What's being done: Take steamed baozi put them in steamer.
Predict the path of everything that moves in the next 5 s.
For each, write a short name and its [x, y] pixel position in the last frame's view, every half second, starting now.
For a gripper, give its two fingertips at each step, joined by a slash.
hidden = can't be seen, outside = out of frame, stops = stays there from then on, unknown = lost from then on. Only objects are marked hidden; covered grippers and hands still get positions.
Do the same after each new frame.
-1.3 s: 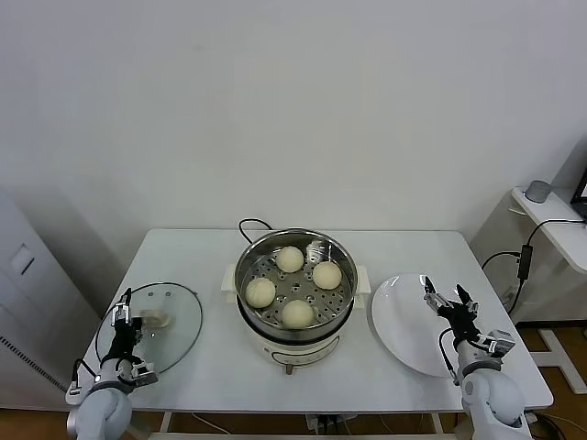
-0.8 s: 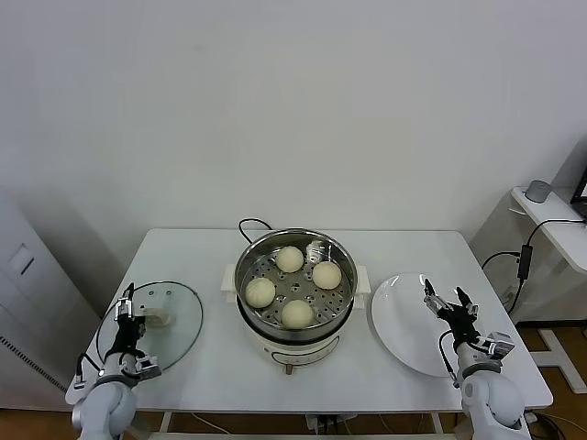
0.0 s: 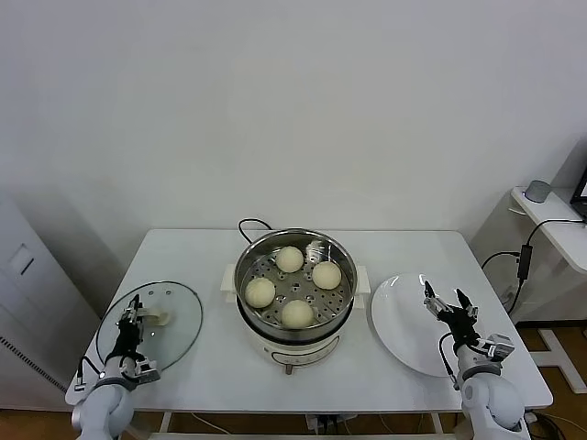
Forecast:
glass lid with cream handle: [150, 328] [143, 327] [138, 317] [155, 291] [209, 264] [276, 258] [304, 266] [304, 270] [300, 273] [295, 276] [296, 279]
robot's left gripper: [137, 297]/[141, 306] [138, 303]/[139, 305] [114, 290]/[116, 292] [123, 263]/[125, 265] [177, 230]/[179, 232] [263, 218]/[264, 220] [291, 229]/[292, 231] [288, 236]/[288, 238] [285, 240]/[285, 243] stops

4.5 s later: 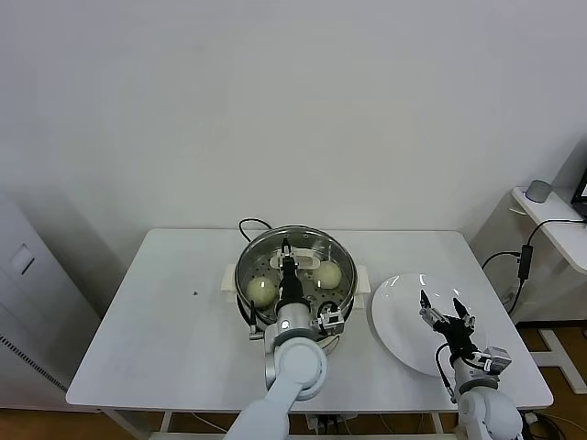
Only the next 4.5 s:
robot's left gripper: [283, 240]/[283, 243] [285, 243]/[285, 245] [286, 245]/[286, 247] [290, 241]/[292, 258] [285, 239]/[292, 267] [260, 237]/[274, 265] [171, 258]/[203, 278] [179, 298]/[218, 309] [176, 326]/[216, 333] [171, 341]/[212, 347]
robot's right gripper: [457, 301]/[427, 292] [457, 301]/[427, 293] [457, 302]/[427, 293] [457, 302]/[427, 294] [456, 301]/[426, 293] [454, 303]/[424, 295] [439, 304]/[409, 300] [433, 315]/[400, 314] [429, 335]/[395, 334] [429, 341]/[395, 341]

